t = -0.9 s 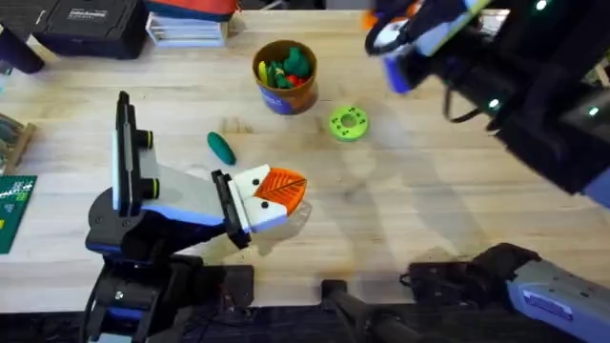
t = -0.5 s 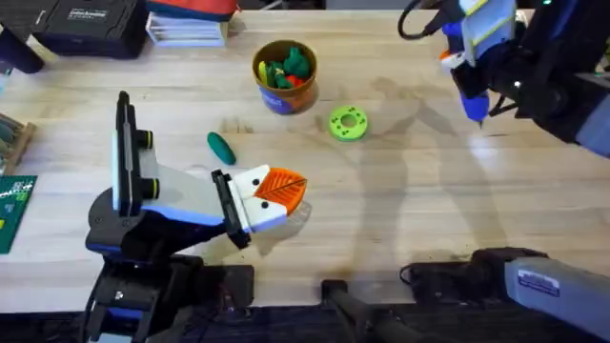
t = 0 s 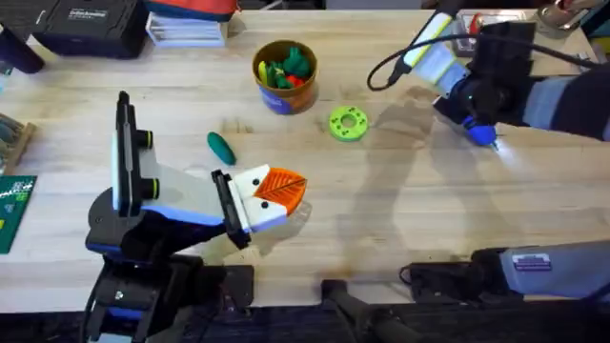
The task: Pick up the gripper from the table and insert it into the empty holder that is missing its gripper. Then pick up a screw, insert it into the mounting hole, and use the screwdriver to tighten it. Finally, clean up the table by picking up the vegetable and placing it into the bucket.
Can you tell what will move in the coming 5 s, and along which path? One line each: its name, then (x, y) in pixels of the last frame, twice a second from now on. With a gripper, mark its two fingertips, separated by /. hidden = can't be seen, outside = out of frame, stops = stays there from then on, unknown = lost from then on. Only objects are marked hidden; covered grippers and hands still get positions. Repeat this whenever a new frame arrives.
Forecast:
green toy cucumber: (221, 148) (221, 148) (221, 148) (221, 148) (221, 148) (221, 148) (221, 148) (221, 144) (219, 127) (217, 110) (235, 91)
left gripper: (306, 178)/(307, 181) (306, 178)/(307, 181) (306, 178)/(307, 181) (304, 175)/(308, 184) (295, 161)/(308, 192) (285, 142)/(277, 165) (274, 122)/(246, 138) (263, 106)/(220, 115) (249, 102)/(214, 112) (235, 98)/(208, 108) (247, 83)/(221, 96)
right gripper: (444, 108)/(465, 96) (424, 125)/(460, 90) (403, 141)/(452, 84) (417, 127)/(460, 78) (416, 118)/(462, 88) (413, 118)/(443, 97) (410, 117)/(424, 106) (407, 117)/(408, 113) (403, 116)/(404, 112) (399, 114)/(400, 110) (396, 113)/(397, 109)

